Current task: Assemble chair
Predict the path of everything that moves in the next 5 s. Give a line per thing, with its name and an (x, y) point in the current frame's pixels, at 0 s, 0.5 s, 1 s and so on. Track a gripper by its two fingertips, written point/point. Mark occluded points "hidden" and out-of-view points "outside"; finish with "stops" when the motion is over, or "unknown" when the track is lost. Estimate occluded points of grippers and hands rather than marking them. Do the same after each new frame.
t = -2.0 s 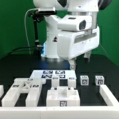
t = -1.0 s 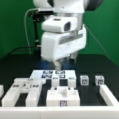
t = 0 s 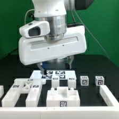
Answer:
white chair seat: (63, 98) (63, 98) (63, 98) (63, 98) (66, 98) (69, 97) (83, 99) (89, 101) (93, 102) stops
gripper: (46, 74)/(66, 69) (42, 81)/(63, 77) (43, 95)/(63, 92) (44, 99)/(63, 96) (51, 98)/(57, 97) (54, 98)/(54, 97) (63, 99)/(64, 99) (74, 102)/(75, 102) (76, 102)/(77, 102) (70, 103)/(82, 102) (65, 103)/(87, 102)

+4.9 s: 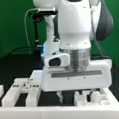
white chair leg: hidden (72, 81) (72, 81) (72, 81) (72, 81) (72, 81) (72, 81) (72, 81) (72, 81) (72, 81) (74, 79)
gripper: (65, 103)/(87, 102) (65, 103)/(87, 101) (64, 86)/(85, 84) (66, 82)/(85, 79) (66, 81)/(85, 78) (66, 81)/(84, 79) (64, 79)/(81, 78) (65, 80)/(82, 79) (65, 82)/(82, 82) (69, 82)/(78, 82) (70, 82)/(77, 82)

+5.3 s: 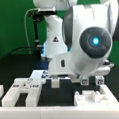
white chair leg: (75, 76) (79, 72) (86, 65) (93, 68) (98, 73) (103, 79) (106, 85) (107, 88) (107, 92) (108, 93) (107, 93)
gripper: (71, 77)/(79, 76) (74, 75)/(82, 75) (81, 62)/(90, 61) (92, 60)/(101, 59) (95, 58)/(105, 58) (102, 70)/(112, 69) (101, 76)/(110, 75) (102, 79)/(111, 78) (101, 83)/(111, 82) (102, 84)/(111, 83) (96, 85)/(116, 83)

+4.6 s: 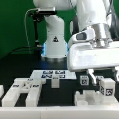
gripper: (101, 85)/(111, 84) (95, 85)/(116, 83) (97, 86)/(118, 83) (98, 86)/outside (99, 86)/outside (98, 89)/outside (103, 88)/(114, 88) (102, 88)/(113, 89) (102, 87)/(109, 91) (95, 87)/(117, 91) (97, 89)/outside

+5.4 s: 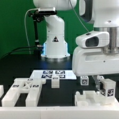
gripper: (100, 89)/outside (103, 88)/(114, 89) (103, 88)/(110, 91) (99, 87)/(115, 93) (99, 88)/outside (100, 89)/outside (104, 89)/(114, 88) (102, 88)/(111, 90) (103, 87)/(108, 90) (99, 87)/(117, 91) (97, 88)/outside

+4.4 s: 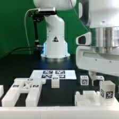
gripper: (100, 86)/(114, 91) (96, 88)/outside (100, 88)/(118, 89) (105, 87)/(114, 89) (106, 87)/(110, 91) (109, 87)/(111, 91) (104, 87)/outside (98, 89)/outside (102, 89)/(113, 91) (103, 90)/(109, 93) (106, 90)/(107, 94)

